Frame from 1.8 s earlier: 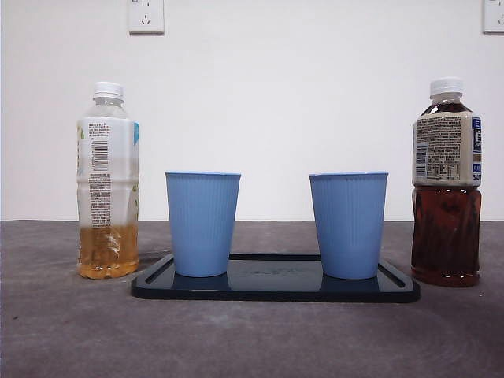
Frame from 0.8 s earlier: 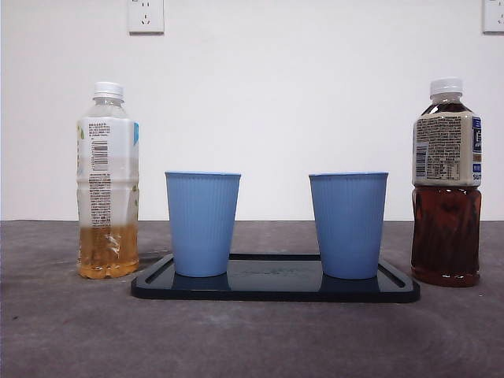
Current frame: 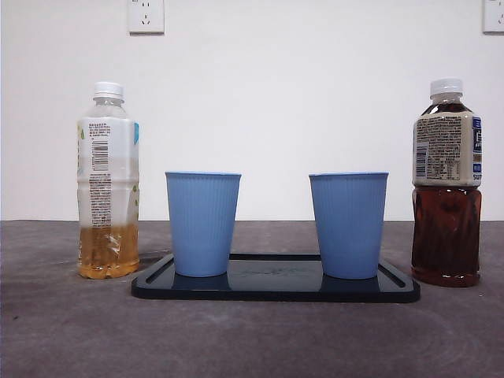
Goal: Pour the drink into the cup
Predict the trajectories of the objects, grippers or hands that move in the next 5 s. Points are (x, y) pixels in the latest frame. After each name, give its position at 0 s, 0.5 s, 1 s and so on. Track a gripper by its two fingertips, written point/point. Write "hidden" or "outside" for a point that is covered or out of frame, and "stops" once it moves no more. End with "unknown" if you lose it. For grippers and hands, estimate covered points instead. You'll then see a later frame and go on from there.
dark tea bottle: (446, 185) (446, 185) (446, 185) (446, 185) (446, 185) (449, 185) (464, 172) (479, 125) (476, 102) (469, 112) (467, 109)
right gripper: outside outside outside (439, 188)/(494, 205) (412, 207)/(469, 218) (411, 209)/(458, 217) (432, 200)/(469, 205) (467, 156)/(493, 154) (494, 135)/(502, 123) (502, 141)/(502, 127) (502, 135)/(502, 121)

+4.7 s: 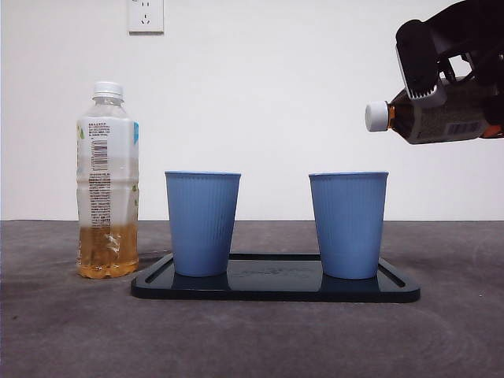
dark tea bottle: (468, 109) (466, 109) (454, 95) (456, 93) (455, 132) (442, 174) (438, 184) stops
left gripper: outside outside outside outside outside outside outside outside (30, 26)/(0, 59) (70, 96)/(21, 125) (121, 178)/(58, 197)
right gripper: (502, 135)/(502, 122) (502, 134)/(502, 121) (480, 128)/(493, 117) (446, 127)/(476, 124) (424, 162)/(461, 163) (412, 200)/(449, 202) (402, 210)/(452, 212) (407, 203)/(466, 204) (420, 168)/(481, 183) (433, 107)/(493, 146) (438, 58)/(494, 115)

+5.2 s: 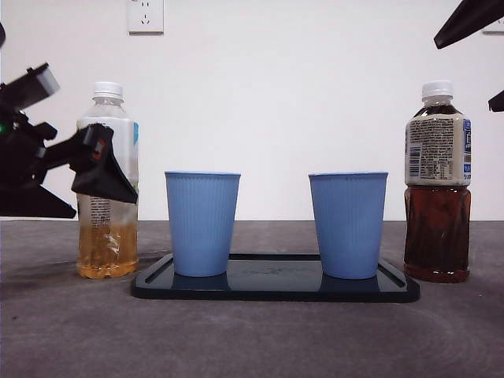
clear bottle of yellow tea: (108, 183) (108, 183) (88, 170) (62, 125) (58, 95) (69, 115) (79, 127) (79, 128) (85, 70) (82, 82) (86, 131)
left gripper: (137, 199)/(76, 214) (140, 213)/(87, 224) (114, 206)/(78, 210) (66, 167)/(39, 162) (32, 133)/(17, 122) (29, 144)/(17, 132) (39, 150)/(27, 138) (39, 150)/(27, 139) (75, 111)/(51, 98) (100, 126)/(68, 123) (116, 171)/(80, 176)
right gripper: (436, 44)/(490, 106) (436, 45)/(491, 106) (437, 46)/(490, 106) (438, 48)/(490, 104) (441, 56)/(492, 107) (446, 67)/(497, 114) (446, 68)/(498, 115) (447, 69)/(498, 116) (449, 72)/(500, 118) (452, 76)/(502, 121) (455, 81)/(502, 125)

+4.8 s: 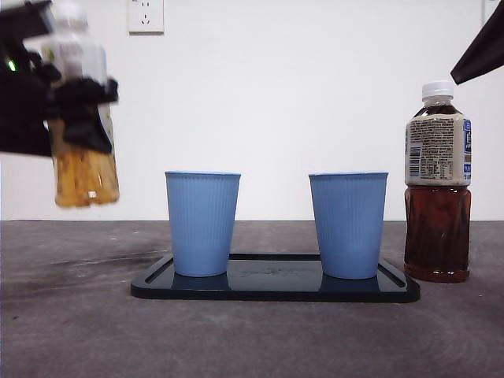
clear bottle of yellow tea: (79, 107) (98, 172) (98, 182) stops
left gripper: (111, 150)/(75, 154) (125, 208)/(88, 211) (124, 219)/(86, 222) (126, 228)/(62, 231) (102, 204)/(24, 208) (36, 143)/(0, 158) outside outside outside outside outside
right gripper: (454, 79)/(502, 124) (457, 83)/(502, 128) (457, 83)/(502, 128) (457, 83)/(502, 128) (457, 83)/(502, 128) (462, 89)/(502, 133) (498, 108)/(502, 149) (495, 103)/(502, 146) stops

